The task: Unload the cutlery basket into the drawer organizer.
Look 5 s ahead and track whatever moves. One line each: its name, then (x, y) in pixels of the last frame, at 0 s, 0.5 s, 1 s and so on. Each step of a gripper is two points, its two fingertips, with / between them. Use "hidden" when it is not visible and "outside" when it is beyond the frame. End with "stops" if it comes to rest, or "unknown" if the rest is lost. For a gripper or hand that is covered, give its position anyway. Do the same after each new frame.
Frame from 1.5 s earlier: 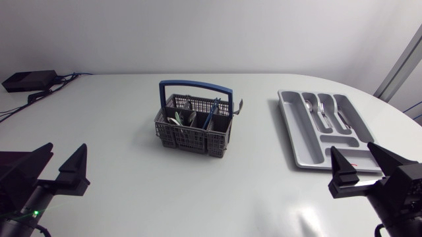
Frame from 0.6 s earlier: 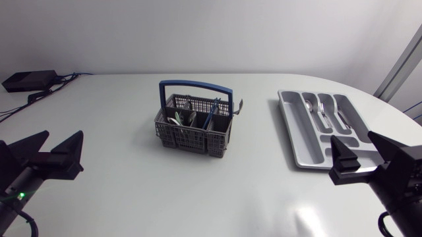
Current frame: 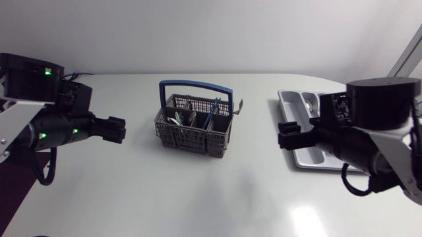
gray cutlery basket with blue handle: (195, 123) (195, 123) (195, 123) (194, 123) (192, 123) (196, 125) (203, 127) (211, 129) stops
white plastic spoon: (181, 130) (181, 130) (181, 130) (180, 129) (179, 129) (184, 132) (192, 136) (200, 140) (203, 142) stops
small metal spoon: (177, 129) (177, 129) (177, 129) (176, 129) (175, 129) (179, 131) (187, 136) (195, 141) (198, 143) (198, 143) hidden
light green spoon: (181, 126) (180, 126) (180, 126) (179, 126) (178, 125) (183, 128) (191, 132) (200, 136) (203, 138) stops
robot's left gripper: (94, 116)/(127, 124) (117, 117)/(144, 124) (120, 110)/(146, 117) (123, 108)/(149, 115) (123, 108)/(149, 115) (124, 108)/(150, 115) (138, 109)/(163, 120) (162, 114)/(180, 140) (179, 113)/(186, 147) (195, 119)/(195, 139) (200, 131)/(199, 139)
robot's right gripper: (279, 126)/(312, 122) (240, 126)/(265, 129) (231, 128)/(245, 131) (226, 123)/(240, 125) (219, 126)/(234, 129) (236, 127)/(250, 130) (247, 130)/(268, 132) (243, 116)/(272, 115) (245, 138)/(270, 123) (245, 153)/(268, 136) (246, 155)/(269, 137)

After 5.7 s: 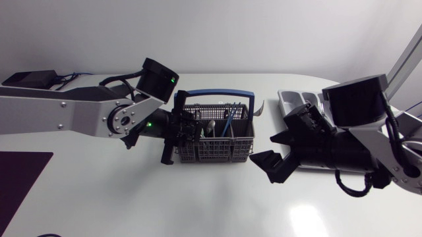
white plastic spoon: (203, 142) (203, 141) (202, 125) (216, 116) (240, 119) hidden hidden hidden hidden hidden (296, 165)
robot's left gripper: (198, 130)/(197, 134) (199, 133)/(199, 133) (198, 116)/(198, 116) (199, 90)/(198, 90) (231, 105)/(231, 106) (240, 119)/(240, 119) (241, 128)/(241, 128) (240, 130)/(240, 130) (237, 130)/(241, 134) (236, 124)/(246, 133) (216, 85)/(231, 98)
robot's right gripper: (249, 160)/(272, 141) (251, 161)/(274, 142) (253, 161)/(276, 141) (258, 157)/(282, 135) (262, 156)/(287, 128) (248, 152)/(274, 122) (242, 145)/(257, 125) (245, 140)/(249, 135) (245, 139)/(247, 138) (246, 149)/(247, 147) (268, 166)/(269, 165)

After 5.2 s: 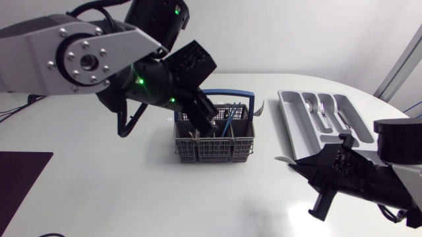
white plastic spoon: (296, 165) (317, 159) (338, 154) (354, 151) (349, 158) hidden hidden hidden hidden hidden hidden
small metal spoon: (198, 143) (198, 143) (198, 143) (198, 143) (198, 143) (198, 143) (198, 143) hidden hidden hidden (191, 121)
robot's left gripper: (206, 98)/(219, 114) (194, 104)/(204, 121) (190, 106)/(199, 124) (189, 109)/(197, 127) (188, 109)/(196, 129) (193, 114)/(197, 137) (190, 117)/(186, 138) (195, 126)/(190, 139) (195, 128)/(191, 137) (194, 131)/(191, 136) (188, 114)/(186, 120)
robot's right gripper: (289, 167)/(290, 165) (325, 157)/(326, 156) (349, 155)/(350, 153) (354, 154)/(354, 152) (347, 156)/(355, 139) (327, 155)/(341, 132) (304, 171)/(317, 146) (294, 178)/(305, 152) (293, 179)/(304, 153) (291, 179)/(303, 153) (288, 181)/(300, 154)

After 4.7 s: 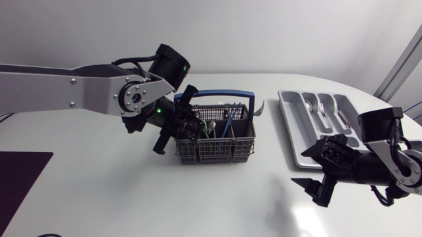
small metal spoon: hidden (191, 121) (205, 90) (242, 125) (251, 124) (253, 124) (257, 133) (270, 142) (310, 151) (338, 154) (349, 162)
light green spoon: (208, 134) (202, 142) stops
robot's left gripper: (194, 125)/(191, 130) (185, 98)/(183, 105) (197, 69)/(197, 69) (230, 106)/(230, 107) (238, 112)/(238, 112) (238, 115)/(238, 115) (238, 114)/(241, 116) (201, 53)/(227, 60) (180, 84)/(203, 97) (181, 107)/(203, 122) (181, 112)/(204, 126)
robot's right gripper: (290, 182)/(301, 156) (286, 182)/(298, 154) (281, 171)/(298, 143) (261, 150)/(282, 124) (245, 135)/(258, 122) (244, 129)/(247, 125) (246, 128)/(246, 128) (263, 140)/(263, 140) (302, 155)/(302, 155) (334, 157)/(334, 157) (343, 164)/(343, 164)

